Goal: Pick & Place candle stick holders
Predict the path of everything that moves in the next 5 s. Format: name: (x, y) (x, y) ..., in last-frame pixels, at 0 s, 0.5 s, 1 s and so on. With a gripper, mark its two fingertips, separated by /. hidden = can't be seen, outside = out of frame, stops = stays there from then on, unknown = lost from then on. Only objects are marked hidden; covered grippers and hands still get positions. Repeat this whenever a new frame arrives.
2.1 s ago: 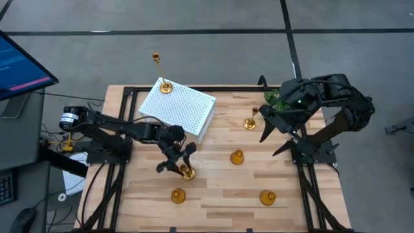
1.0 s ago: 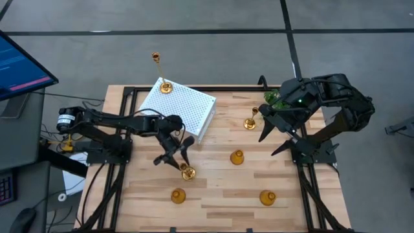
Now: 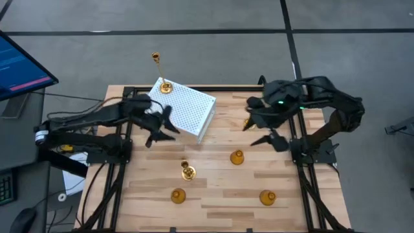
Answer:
medium gold candlestick holder: (187, 170) (187, 170) (187, 170) (187, 170) (187, 170) (187, 170) (187, 170) (187, 170) (188, 170) (190, 167) (191, 154)
robot's left gripper: (175, 137)/(178, 131) (158, 94)/(153, 93) (165, 109)/(165, 111) (149, 100)/(149, 101) (150, 105)/(150, 105) (157, 113)/(157, 113) (153, 114)/(153, 114) (154, 114)/(154, 114) (155, 115)/(155, 115) stops
robot's right gripper: (250, 145)/(243, 131) (227, 132)/(222, 120) (213, 147)/(211, 135) (201, 162)/(197, 151) (190, 172)/(186, 161) (187, 173)/(183, 162) (186, 172)/(183, 163) (184, 169)/(183, 166) (184, 169)/(184, 168) (187, 164)/(186, 164) (190, 151)/(190, 151)

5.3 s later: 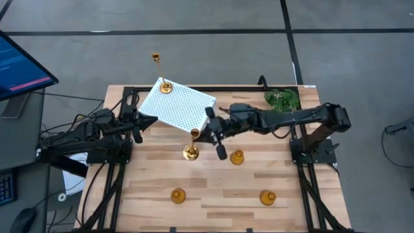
medium gold candlestick holder: (192, 146) (190, 113) (183, 96) (180, 89) (179, 86) (180, 87) stops
robot's left gripper: (157, 116)/(157, 116) (157, 116)/(157, 116) (158, 116)/(158, 116) (158, 116)/(158, 116) (158, 116)/(158, 116) (158, 116)/(158, 116) (158, 116)/(158, 116) (158, 118)/(158, 118) (160, 119)/(160, 120) (164, 121)/(164, 121) (166, 124)/(166, 124)
robot's right gripper: (193, 139)/(193, 139) (191, 104)/(191, 104) (180, 85)/(180, 85) (176, 81)/(176, 80) (176, 80)/(176, 79) (177, 81)/(177, 81) (178, 84)/(179, 81) (183, 92)/(185, 83) (223, 93)/(226, 82) (259, 101)/(264, 93) (268, 114)/(274, 108)

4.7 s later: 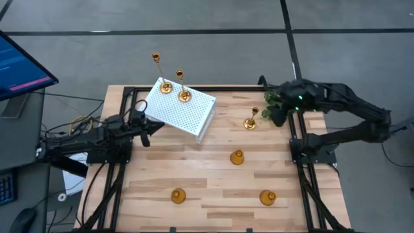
short gold candlestick holder: (251, 119) (251, 119) (251, 119) (251, 119) (251, 119) (251, 119) (251, 119) (251, 119) (251, 120) (250, 118) (230, 102)
robot's right gripper: (267, 108)/(273, 100) (264, 118)/(270, 112) (263, 124)/(269, 118) (262, 126)/(269, 120) (257, 127)/(264, 120) (256, 122)/(262, 115) (253, 121)/(259, 114) (248, 122)/(254, 115) (245, 121)/(248, 117) (246, 116)/(246, 116) (230, 94)/(231, 94)

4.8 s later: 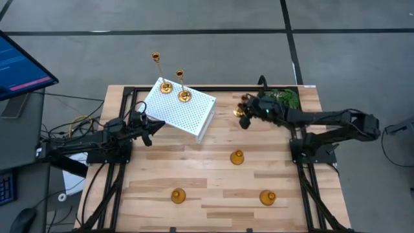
short gold candlestick holder: (241, 107) (214, 94) (197, 104) (199, 96) (200, 97) stops
robot's left gripper: (166, 121)/(166, 121) (166, 121)/(166, 122) (166, 121)/(166, 121) (166, 121)/(166, 121) (166, 121)/(166, 121) (166, 121)/(166, 121) (166, 120)/(166, 121) (165, 120)/(165, 120) (165, 120)/(165, 120) (178, 153)/(178, 153) (161, 190)/(161, 191)
robot's right gripper: (237, 104)/(238, 104) (210, 92)/(210, 92) (193, 103)/(193, 103) (196, 95)/(196, 95) (197, 97)/(197, 97) (198, 99)/(198, 97) (198, 100)/(199, 96) (204, 101)/(206, 91) (244, 112)/(247, 103) (266, 112)/(269, 105) (267, 117)/(270, 111)

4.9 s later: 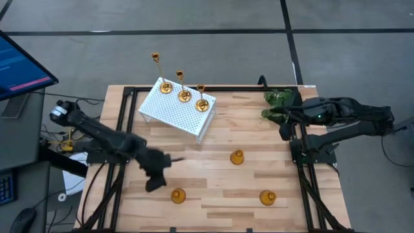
amber glass candle holder: (178, 195) (178, 195) (178, 195) (178, 195) (178, 195) (178, 195) (178, 195) (178, 195) (178, 195) (178, 190) (178, 184)
robot's left gripper: (166, 187)/(166, 187) (158, 205)/(158, 207) (165, 203)/(160, 213) (165, 192)/(160, 204) (172, 191)/(166, 205) (177, 190)/(171, 207) (182, 193)/(175, 209) (186, 197)/(178, 212) (185, 199)/(179, 209) (183, 189)/(179, 199) (183, 183)/(181, 191)

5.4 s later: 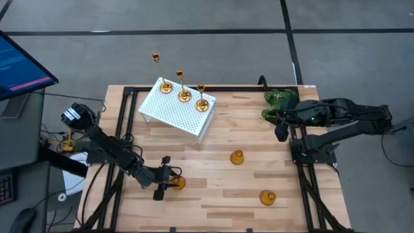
amber glass candle holder: (178, 183) (176, 162) (163, 121) (150, 100) (152, 99) (154, 98) (156, 99) (158, 99) (160, 99) (158, 100) (157, 101)
robot's left gripper: (183, 182)/(181, 190) (178, 161)/(178, 169) (153, 109)/(159, 113) (139, 91)/(146, 93) (142, 91)/(149, 92) (146, 87)/(153, 89) (149, 92)/(156, 94) (155, 92)/(162, 93) (156, 90)/(162, 92) (159, 95)/(164, 97) (156, 94)/(162, 96)

